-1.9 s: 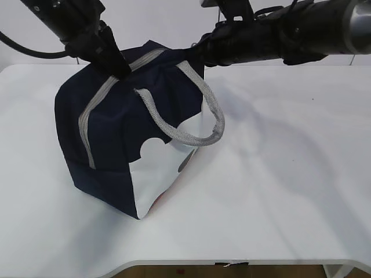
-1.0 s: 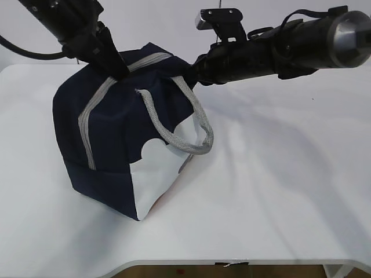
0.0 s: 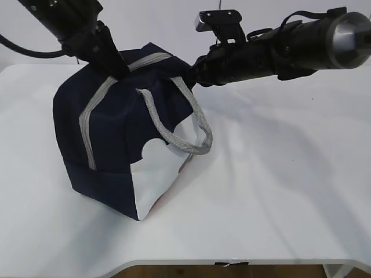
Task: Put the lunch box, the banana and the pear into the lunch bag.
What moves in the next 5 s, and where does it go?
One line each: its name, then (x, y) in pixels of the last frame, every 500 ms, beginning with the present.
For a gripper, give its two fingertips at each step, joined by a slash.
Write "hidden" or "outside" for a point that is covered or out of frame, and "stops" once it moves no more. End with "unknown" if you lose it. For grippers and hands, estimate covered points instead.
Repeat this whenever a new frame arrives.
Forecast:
robot's left gripper: (140, 73)/(140, 73) (140, 73)/(140, 73) (140, 73)/(140, 73) (140, 73)/(141, 74) (138, 72)/(143, 75) (122, 59)/(134, 63) (120, 52)/(132, 55) (115, 54)/(128, 56) stops
robot's right gripper: (190, 75)/(190, 75) (190, 80)/(190, 80) (189, 80)/(190, 79) (187, 68)/(202, 63) (190, 45)/(206, 40) (185, 23)/(198, 8) (201, 6)/outside (217, 34)/(223, 11) (230, 62)/(235, 39) (232, 67)/(240, 46) (237, 68)/(236, 44)

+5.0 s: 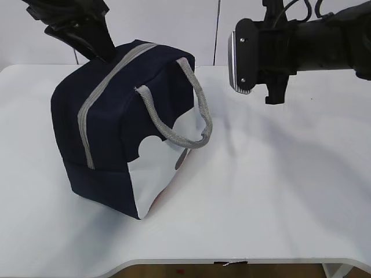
robot's left gripper: (114, 55)/(128, 55) (114, 55)/(128, 55) (114, 55)/(128, 55) (79, 55)/(97, 56) (48, 19)/(72, 19) outside outside outside stops
robot's right gripper: (237, 68)/(236, 44) (240, 87)/(239, 64) (206, 82)/(215, 59) (218, 56)/(230, 32) (236, 75)/(249, 51) (249, 62)/(266, 36) (249, 63)/(266, 38) (250, 73)/(266, 49) (252, 88)/(268, 64) stops

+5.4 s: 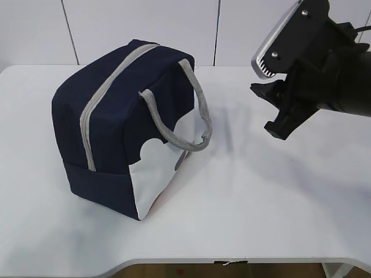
robot's right gripper: (254, 89)/(270, 65) (254, 89)/(270, 65) (250, 94)/(265, 70) (240, 102)/(256, 82) (249, 94)/(267, 74) (264, 87)/(285, 68) (305, 80)/(329, 61) outside outside outside outside

